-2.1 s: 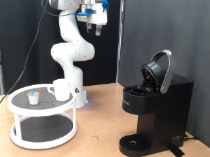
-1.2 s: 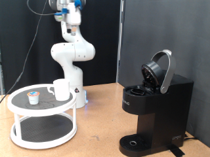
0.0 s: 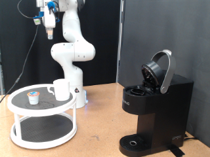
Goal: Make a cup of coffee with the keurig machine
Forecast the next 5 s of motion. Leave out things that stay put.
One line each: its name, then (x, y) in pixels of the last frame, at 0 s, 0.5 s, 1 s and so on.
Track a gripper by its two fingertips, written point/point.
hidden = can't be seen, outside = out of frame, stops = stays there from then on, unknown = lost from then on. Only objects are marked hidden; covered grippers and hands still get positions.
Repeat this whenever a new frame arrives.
gripper: (48, 37)/(50, 39) (47, 39)/(48, 41) (40, 46)/(42, 49) (37, 63)/(39, 68) (35, 67)/(37, 70) (31, 73)/(32, 77) (30, 80)/(31, 84) (31, 87)/(33, 92) (31, 92)/(32, 97) (31, 93)/(32, 99) (31, 95)/(32, 97)

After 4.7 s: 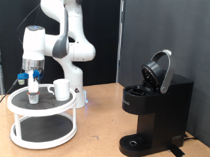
white coffee pod with orange top: (33, 97) (33, 95) (33, 89) (41, 80) (53, 73) (68, 66) (86, 57) (97, 50) (112, 44) (120, 44) (124, 50)
gripper: (31, 94)/(32, 98) (31, 94)/(32, 97) (30, 84)/(30, 86) (37, 80)/(38, 82) (52, 71)/(53, 73) (67, 65)/(67, 66) (79, 59)/(80, 59) (95, 51)/(95, 51) (110, 44)/(111, 45) (116, 44)/(118, 44) (119, 50)/(122, 51)

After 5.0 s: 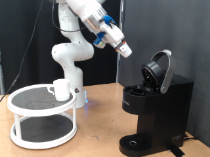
white coffee pod with orange top: (124, 50) (128, 62) (131, 73) (134, 80) (135, 84) (137, 88) (137, 90) stops
gripper: (119, 50)/(122, 51) (125, 63)/(129, 64) (127, 72)/(130, 73) (129, 79)/(133, 80) (130, 83)/(134, 85) (130, 85)/(134, 87) (131, 84)/(138, 88) (127, 75)/(133, 76) (127, 69)/(132, 70) (125, 60)/(131, 60) (125, 58)/(131, 58)

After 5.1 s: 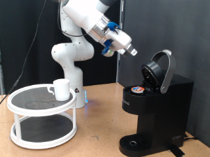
black Keurig lid with silver handle: (158, 71) (158, 71) (158, 71) (158, 71) (158, 71) (158, 71) (158, 71) (158, 71) (154, 72) (150, 75) (145, 81)
gripper: (129, 55)/(135, 54) (147, 36)/(155, 34) (161, 32)/(172, 30) (174, 32)/(187, 31) (181, 37)/(195, 36) (183, 39)/(188, 39) (180, 45)/(180, 45) (172, 51)/(172, 51) (164, 51)/(164, 51) (148, 53)/(148, 53) (131, 66)/(131, 66)

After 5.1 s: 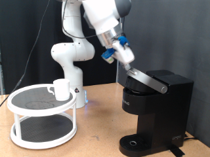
black Keurig lid with silver handle: (144, 82) (158, 71) (158, 71) (158, 71) (158, 71) (158, 71) (158, 71) (158, 71) (158, 71) (154, 72) (149, 75)
gripper: (127, 69)/(127, 69) (118, 84)/(118, 84) (126, 77)/(126, 77) (146, 56)/(146, 56) (162, 43)/(162, 43) (174, 36)/(174, 36) (177, 39)/(177, 39) (171, 45)/(171, 45) (167, 52)/(167, 52) (161, 50)/(161, 50) (146, 54)/(146, 54)

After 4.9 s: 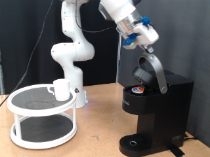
black Keurig lid with silver handle: (150, 74) (146, 80) (147, 80) (156, 73) (158, 71) stops
gripper: (150, 52)/(150, 52) (134, 62)/(134, 62) (124, 77)/(124, 77) (119, 89)/(119, 89) (124, 86)/(124, 86) (140, 66)/(140, 66) (156, 54)/(156, 54) (172, 43)/(172, 43) (178, 40)/(178, 40) (171, 48)/(171, 48) (167, 51)/(167, 51)

